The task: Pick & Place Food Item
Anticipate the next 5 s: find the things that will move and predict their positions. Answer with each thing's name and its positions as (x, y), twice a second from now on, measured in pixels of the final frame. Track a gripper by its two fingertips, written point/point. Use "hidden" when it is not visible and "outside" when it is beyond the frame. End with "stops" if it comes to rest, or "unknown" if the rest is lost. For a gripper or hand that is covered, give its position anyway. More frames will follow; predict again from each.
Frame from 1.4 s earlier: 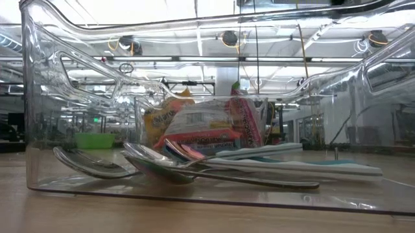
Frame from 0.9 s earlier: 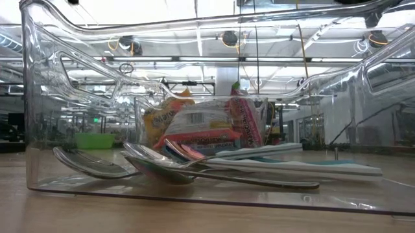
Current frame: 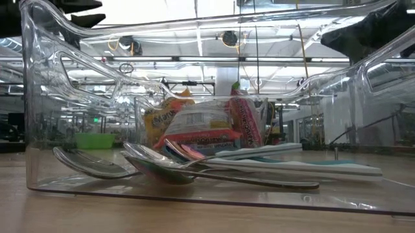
robot's left gripper: (109, 12)/(105, 1) (110, 29)/(107, 20) (113, 47)/(111, 38) (113, 69)/(112, 62) stops
robot's right gripper: (323, 33)/(322, 38) (319, 52)/(319, 52) (318, 62)/(318, 62) (318, 68)/(318, 68) stops

